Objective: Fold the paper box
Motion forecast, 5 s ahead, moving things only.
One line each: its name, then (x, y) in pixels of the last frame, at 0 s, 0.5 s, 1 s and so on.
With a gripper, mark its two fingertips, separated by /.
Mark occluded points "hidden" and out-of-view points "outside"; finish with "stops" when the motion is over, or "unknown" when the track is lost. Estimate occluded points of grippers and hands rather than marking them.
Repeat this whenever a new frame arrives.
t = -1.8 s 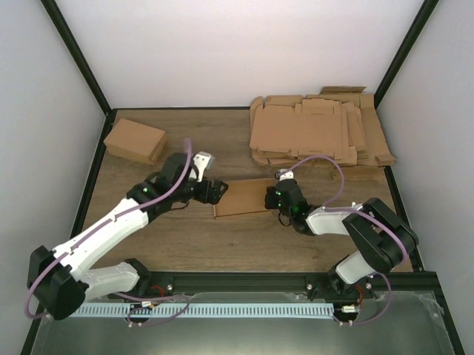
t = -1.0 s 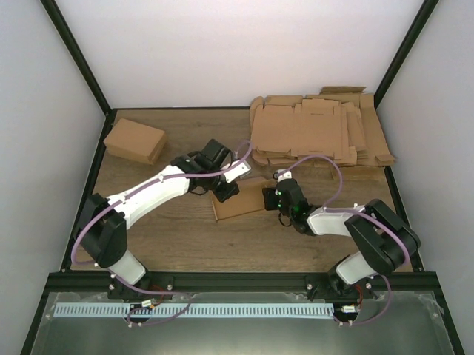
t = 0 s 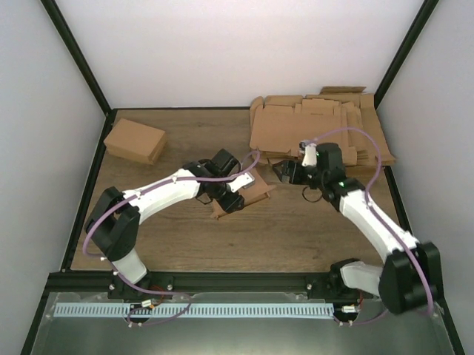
robot's left gripper: (234, 198)/(242, 207) (220, 178)/(237, 185) (203, 202)/(214, 197) (208, 201)/(214, 197) (210, 206)/(213, 203) (205, 199)/(212, 196) (203, 202)/(210, 199) (207, 204)/(208, 204) (199, 204)/(208, 202) (201, 204)/(209, 202) (208, 203)/(210, 202)
robot's right gripper: (272, 167)/(290, 169) (258, 179)/(268, 182) (254, 184)/(263, 186) (253, 185)/(260, 186) (256, 191)/(261, 192) (254, 193)/(264, 193) (256, 194)/(265, 194) (257, 198)/(262, 199) (258, 198)/(266, 198) (262, 198)/(269, 199) (262, 203)/(266, 203)

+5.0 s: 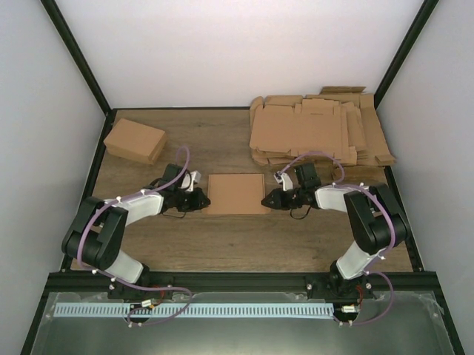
brown cardboard box with flaps: (236, 194) (236, 195) (236, 195) (236, 196) (237, 195) (237, 202) (237, 193) (237, 184) (237, 201) (236, 216) (236, 216)
robot's left gripper: (208, 203)/(210, 202) (207, 203)/(209, 203) (198, 198)/(213, 196) (205, 209)/(217, 205) (207, 207)/(216, 204) (206, 211)/(215, 203) (205, 202)/(212, 187) (206, 187)/(212, 171) (202, 182)/(213, 164) (192, 181)/(206, 169) (200, 208)/(214, 203)
robot's right gripper: (262, 203)/(266, 203) (263, 204)/(266, 204) (262, 201)/(272, 202) (256, 204)/(266, 206) (258, 203)/(267, 205) (261, 202)/(270, 207) (259, 176)/(267, 188) (261, 174)/(269, 186) (263, 164)/(277, 173) (248, 173)/(265, 158) (235, 187)/(250, 176)

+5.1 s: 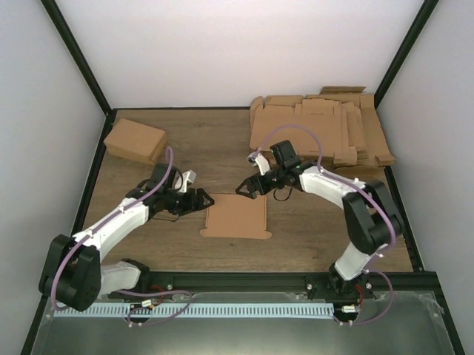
brown cardboard box with flaps: (236, 216) (236, 216) (237, 211) (237, 201) (233, 201) (233, 200) (233, 200) (248, 179) (248, 171) (237, 182) (231, 189)
robot's left gripper: (200, 206)/(214, 202) (206, 208)/(219, 206) (215, 197)/(228, 198) (228, 214)/(238, 217) (222, 222)/(227, 222) (210, 219)/(215, 218) (203, 224)/(207, 223) (212, 222)/(215, 220) (236, 190)/(238, 189) (232, 207)/(236, 206) (226, 221)/(230, 219)
robot's right gripper: (237, 191)/(250, 184) (238, 195)/(244, 192) (243, 191)/(246, 191) (247, 185)/(248, 186) (250, 182)/(251, 183) (248, 184)/(250, 185) (248, 185)/(249, 186) (251, 182)/(252, 182) (250, 184)/(251, 184) (237, 196)/(239, 195) (235, 208)/(239, 205)

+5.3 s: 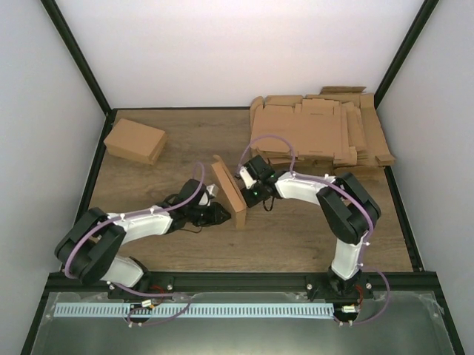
brown cardboard box with flaps: (230, 192) (230, 192) (230, 192) (227, 195) (226, 199) (226, 201) stops
robot's left gripper: (226, 217)/(230, 216) (220, 210)/(225, 209) (214, 206)/(219, 205) (207, 202)/(212, 201) (184, 176)/(193, 175) (181, 170)/(195, 175) (181, 167)/(195, 175) (190, 176)/(199, 186) (195, 177)/(200, 183) (197, 179)/(197, 179) (198, 180)/(198, 181)
robot's right gripper: (242, 199)/(249, 195) (243, 179)/(257, 173) (215, 191)/(235, 181) (226, 201)/(240, 195) (228, 210)/(237, 202) (232, 213)/(242, 201) (226, 204)/(232, 196) stops

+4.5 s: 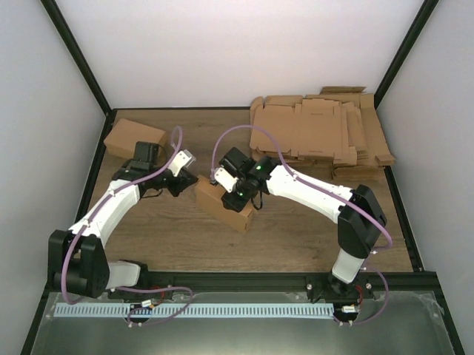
brown cardboard box with flaps: (224, 204) (225, 205) (228, 204) (232, 203) (239, 205) stops
robot's left gripper: (197, 179)/(197, 179) (198, 181)/(198, 181) (200, 181)/(200, 181) (204, 183)/(205, 183) (210, 186)/(210, 187) (211, 187)/(211, 187) stops
robot's right gripper: (226, 207)/(231, 199) (227, 207)/(232, 200) (228, 207)/(234, 199) (233, 201)/(241, 191) (226, 194)/(242, 177) (258, 192)/(274, 187) (268, 204)/(278, 202) (268, 204)/(275, 203) (270, 207)/(273, 207) (269, 207)/(274, 208) (271, 210)/(280, 212)

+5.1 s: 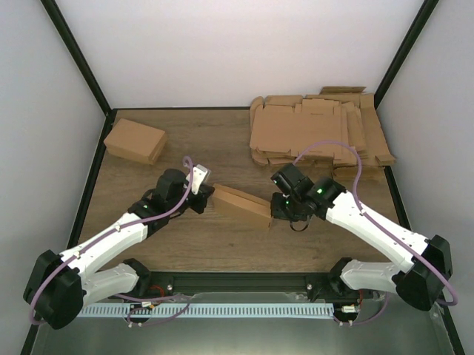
robot's left gripper: (213, 189)/(214, 189) (214, 189)/(214, 189) (214, 189)/(214, 189) (215, 190)/(215, 190) (215, 191)/(215, 192) (214, 193)/(214, 194) (213, 195)/(213, 195) (212, 196)/(213, 196) (212, 198)/(213, 199) (214, 199)/(214, 199) (212, 207)/(212, 207)

